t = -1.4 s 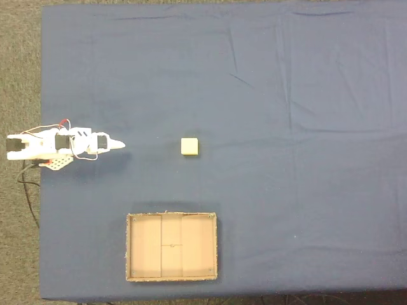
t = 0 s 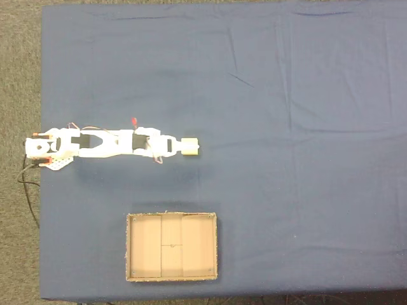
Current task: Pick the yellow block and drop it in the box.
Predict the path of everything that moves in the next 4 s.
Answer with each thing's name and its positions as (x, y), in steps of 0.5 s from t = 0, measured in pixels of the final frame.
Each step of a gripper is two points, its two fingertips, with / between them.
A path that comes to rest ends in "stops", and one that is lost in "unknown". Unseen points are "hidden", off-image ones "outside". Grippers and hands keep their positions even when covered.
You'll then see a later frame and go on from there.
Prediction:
yellow block: (189, 146) (188, 146) (185, 145) (176, 167) (161, 225) (160, 249) (170, 247) stops
gripper: (174, 149)/(149, 153) (181, 147)/(159, 152) (183, 148)/(172, 151) (154, 180)/(146, 181) (154, 239)/(145, 237) (156, 249)/(145, 246) (153, 217)/(151, 216) (128, 146)/(128, 146) (126, 145)/(126, 145)

